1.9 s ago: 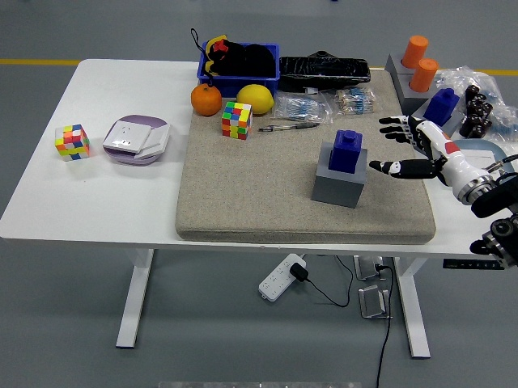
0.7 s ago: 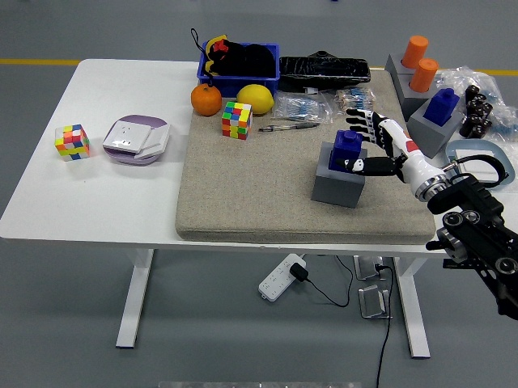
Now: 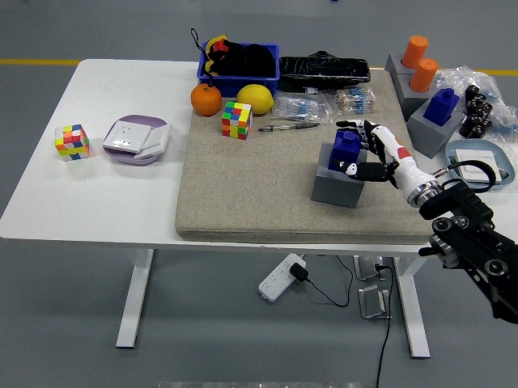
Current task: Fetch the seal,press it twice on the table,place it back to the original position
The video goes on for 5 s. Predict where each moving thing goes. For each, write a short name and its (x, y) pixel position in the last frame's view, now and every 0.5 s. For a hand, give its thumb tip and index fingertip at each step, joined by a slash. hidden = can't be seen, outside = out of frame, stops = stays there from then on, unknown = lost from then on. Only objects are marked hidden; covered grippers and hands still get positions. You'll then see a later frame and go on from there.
blue block seal: (345, 152) (345, 152) (344, 150) (351, 134) (388, 131) (409, 154) (400, 173) (390, 183) (386, 183) (391, 146) (359, 141)
five-fingered robot hand: (335, 163)/(337, 124) (336, 164)/(337, 127) (336, 161)/(338, 125) (345, 146)/(346, 107) (382, 141)/(384, 102) (403, 162)/(406, 127) (395, 181)/(398, 148) (384, 190)/(386, 158) (380, 190)/(381, 158) (385, 155)/(388, 119) (354, 153)/(353, 114)

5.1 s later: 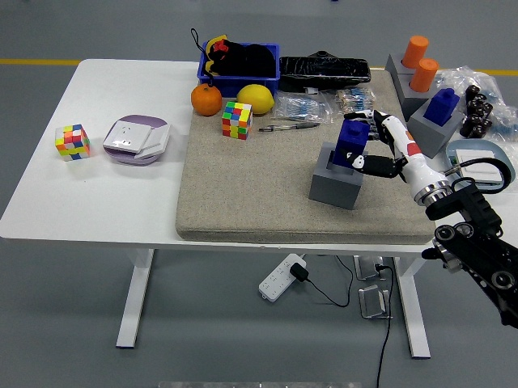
blue block seal: (350, 143) (340, 150) (343, 149) stops
five-fingered robot hand: (346, 155)/(344, 116) (335, 160)/(333, 123) (338, 159)/(336, 124) (338, 163)/(338, 129) (338, 163)/(337, 129) (335, 168)/(336, 129) (327, 175)/(336, 124) (328, 163)/(338, 110) (350, 148)/(365, 97) (397, 132)/(420, 83) (436, 127)/(464, 78)

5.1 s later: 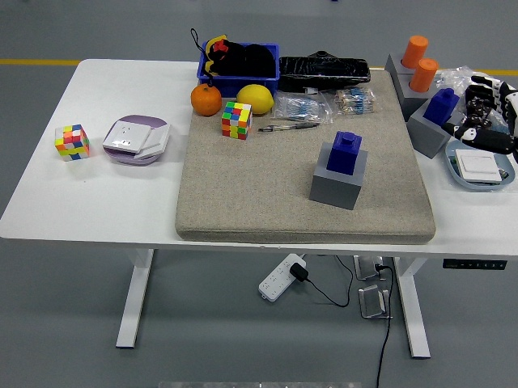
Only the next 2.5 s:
five-fingered robot hand: (443, 126)/(472, 78) (461, 128)/(491, 80) (476, 125)/(506, 76) (483, 122)/(512, 75) (487, 121)/(516, 74) (491, 123)/(516, 75)

